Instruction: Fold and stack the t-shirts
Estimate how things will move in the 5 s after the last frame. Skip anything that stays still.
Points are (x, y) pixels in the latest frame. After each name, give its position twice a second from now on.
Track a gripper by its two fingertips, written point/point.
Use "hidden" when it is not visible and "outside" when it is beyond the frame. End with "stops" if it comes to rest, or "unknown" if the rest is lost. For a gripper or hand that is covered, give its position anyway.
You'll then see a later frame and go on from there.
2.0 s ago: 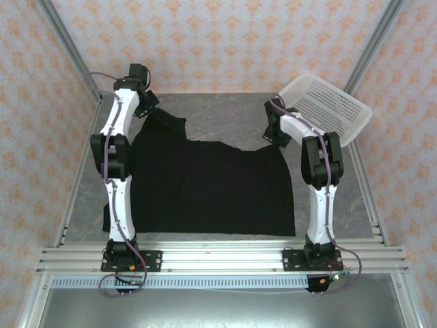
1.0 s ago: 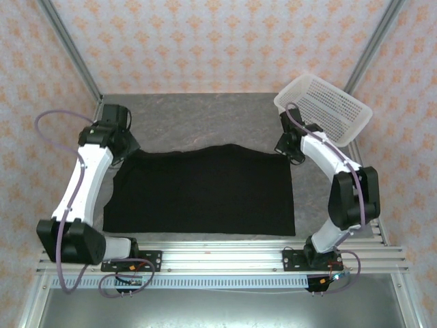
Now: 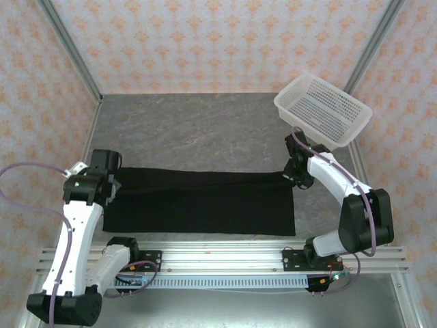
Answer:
black floral-print t-shirt: (198, 202) (198, 202) (198, 202) (198, 202) (198, 202) (198, 202) (199, 203) (199, 204) (199, 204) (204, 201) (215, 195)
robot's left gripper: (97, 192)/(97, 192) (104, 216)/(104, 216) (104, 219)/(104, 219) (106, 221)/(106, 221) (109, 218)/(109, 218) (110, 216)/(110, 216) (111, 215)/(111, 215) (111, 215)/(111, 215) (108, 213)/(108, 213) (115, 216)/(115, 216) (125, 211)/(125, 211)
robot's right gripper: (296, 180)/(296, 180) (295, 195)/(295, 195) (296, 196)/(296, 196) (295, 194)/(301, 197) (287, 196)/(294, 201) (290, 201)/(290, 201) (293, 203)/(293, 203) (293, 203)/(293, 203) (294, 207)/(299, 212) (275, 191)/(279, 194) (282, 178)/(284, 180)

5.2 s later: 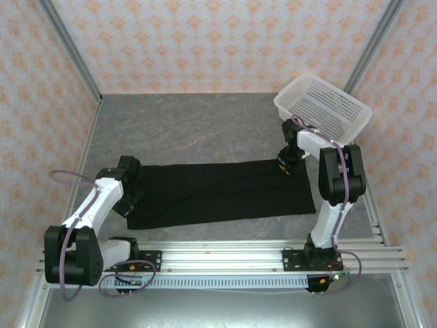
black floral-print t-shirt: (219, 192) (220, 191) (221, 184) (222, 175) (223, 166) (224, 165) (224, 165) (223, 163) (229, 163) stops
robot's left gripper: (130, 208)/(130, 208) (132, 200)/(132, 200) (122, 191)/(132, 182) (154, 202)/(157, 199) (162, 143)/(165, 140) (178, 111)/(183, 102) (181, 125)/(184, 119) (185, 126)/(187, 121) (214, 118)/(216, 114) (198, 125)/(208, 116) (191, 222)/(204, 220)
robot's right gripper: (285, 169)/(288, 172) (284, 167)/(292, 174) (287, 165)/(296, 173) (283, 173)/(291, 177) (278, 181)/(285, 187) (256, 191)/(263, 201) (249, 156)/(256, 160) (245, 161)/(250, 164) (249, 173)/(253, 177) (255, 172)/(265, 180) (264, 211)/(276, 216)

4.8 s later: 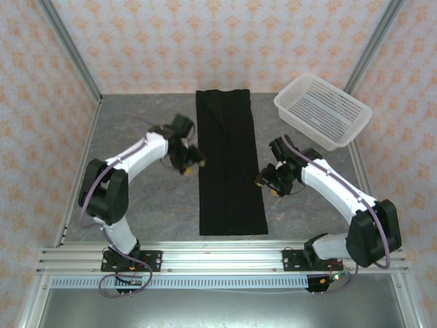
black floral-print t-shirt: (229, 165) (229, 165) (229, 165) (228, 165) (228, 156) (226, 145) (226, 141) stops
robot's left gripper: (192, 169)/(202, 163) (197, 229)/(207, 227) (203, 230)/(204, 230) (204, 233)/(204, 233) (206, 205)/(206, 205) (203, 177)/(203, 177) (202, 153)/(202, 153) (196, 149)/(205, 143) (189, 182)/(200, 171) (197, 185)/(203, 176) (205, 178)/(208, 175)
robot's right gripper: (260, 184)/(271, 191) (261, 225)/(274, 229) (256, 228)/(263, 230) (258, 230)/(258, 230) (258, 205)/(258, 205) (255, 175)/(255, 175) (250, 152)/(250, 152) (247, 141)/(256, 146) (251, 168)/(262, 175) (248, 173)/(257, 180) (253, 175)/(263, 182)

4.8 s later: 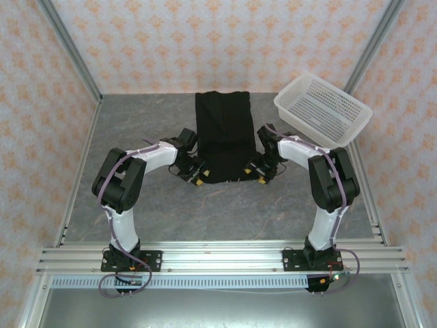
black floral-print t-shirt: (227, 138) (227, 138) (225, 125) (220, 145) (218, 164) (218, 161) (216, 152) (216, 145) (216, 145) (216, 145) (208, 137)
robot's left gripper: (202, 181)/(206, 176) (208, 175)/(209, 173) (207, 152)/(207, 152) (200, 162)/(200, 162) (194, 213)/(194, 213) (189, 184)/(189, 184) (187, 142)/(187, 142) (183, 131)/(192, 118) (200, 174)/(209, 160) (215, 177)/(220, 162) (220, 158)/(220, 157)
robot's right gripper: (249, 173)/(259, 180) (254, 177)/(261, 183) (253, 152)/(253, 152) (255, 159)/(255, 159) (256, 204)/(256, 204) (254, 176)/(254, 176) (245, 132)/(245, 132) (239, 113)/(247, 121) (257, 138)/(265, 148) (257, 155)/(264, 166) (256, 158)/(263, 168)

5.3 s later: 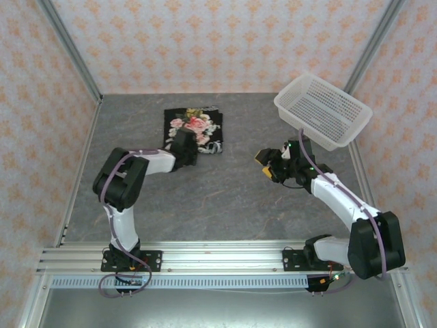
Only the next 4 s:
black floral-print t-shirt: (193, 131) (138, 125) (134, 118) stops
robot's left gripper: (195, 149)/(195, 149) (141, 141)/(141, 141) (134, 130)/(134, 130) (117, 137)/(128, 116) (98, 171)/(116, 148) (105, 186)/(129, 175) (113, 161)/(137, 152) (122, 157)/(146, 150) (131, 156)/(155, 153)
robot's right gripper: (256, 158)/(263, 169) (255, 158)/(262, 168) (254, 148)/(260, 158) (254, 134)/(261, 147) (283, 123)/(302, 139) (302, 161)/(327, 168) (302, 151)/(324, 159) stops

